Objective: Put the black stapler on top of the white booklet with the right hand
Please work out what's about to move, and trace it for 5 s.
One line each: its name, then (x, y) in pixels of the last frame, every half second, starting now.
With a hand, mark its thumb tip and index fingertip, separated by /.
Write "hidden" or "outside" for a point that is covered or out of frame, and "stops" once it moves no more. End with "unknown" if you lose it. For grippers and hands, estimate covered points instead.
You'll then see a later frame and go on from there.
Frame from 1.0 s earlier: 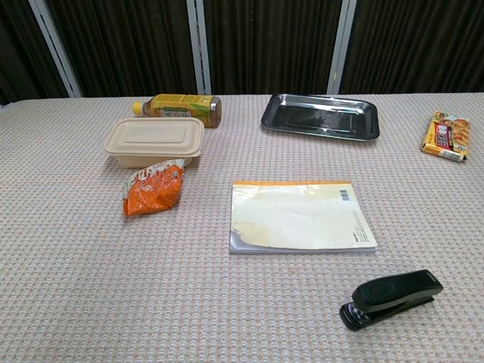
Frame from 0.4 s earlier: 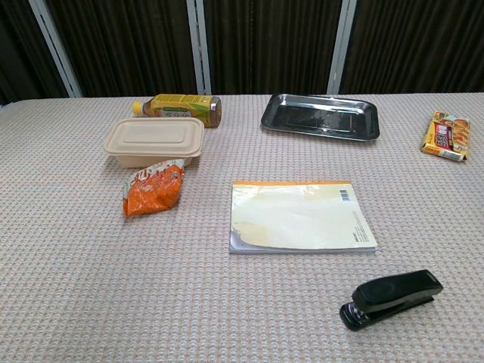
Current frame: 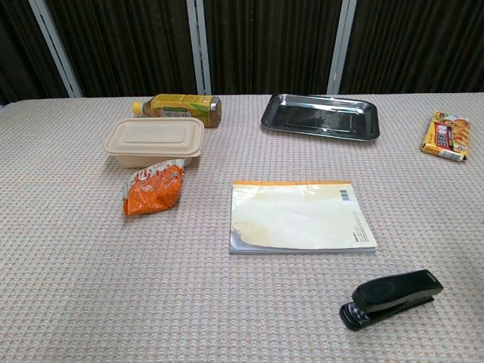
black stapler: (391, 298) (391, 298) (391, 298) (394, 301) (402, 310) (365, 281) (303, 227) (280, 220) (271, 204) (277, 203) (281, 203)
right robot hand: outside (482, 320)/(420, 251) (445, 327)/(386, 264) (422, 331)/(375, 279) (405, 327)/(388, 299) (367, 297)/(353, 271) (301, 239)/(294, 218) (275, 232)/(267, 212) (265, 214)/(258, 195) (276, 212)/(256, 187) (311, 204)/(269, 158)

